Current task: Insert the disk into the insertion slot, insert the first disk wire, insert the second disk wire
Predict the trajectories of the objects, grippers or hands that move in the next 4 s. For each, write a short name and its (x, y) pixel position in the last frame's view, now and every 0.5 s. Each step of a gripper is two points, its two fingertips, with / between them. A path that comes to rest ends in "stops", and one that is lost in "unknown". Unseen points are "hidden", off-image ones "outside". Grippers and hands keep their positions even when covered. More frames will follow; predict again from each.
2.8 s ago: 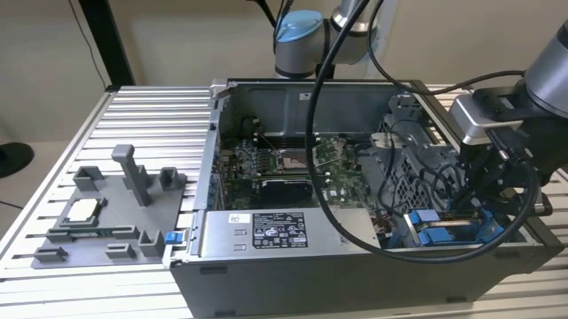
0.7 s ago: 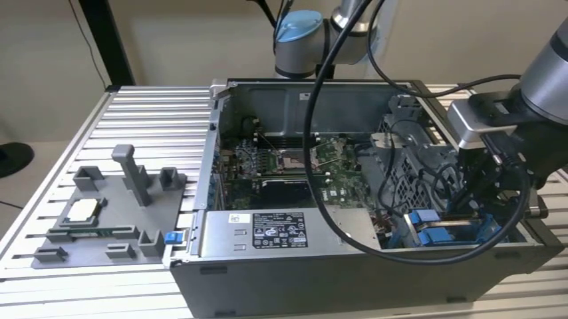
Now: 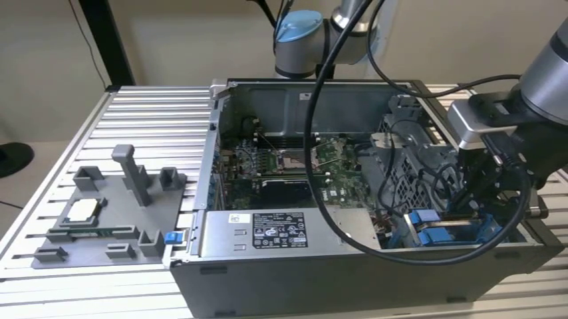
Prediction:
gripper: (462, 205)/(462, 205) (462, 205)/(462, 205) (461, 206)/(461, 206) (461, 207)/(461, 207) (460, 208)/(460, 208) (450, 177)/(480, 232) (452, 171)/(483, 227) (457, 162)/(490, 219) (462, 154)/(497, 211)

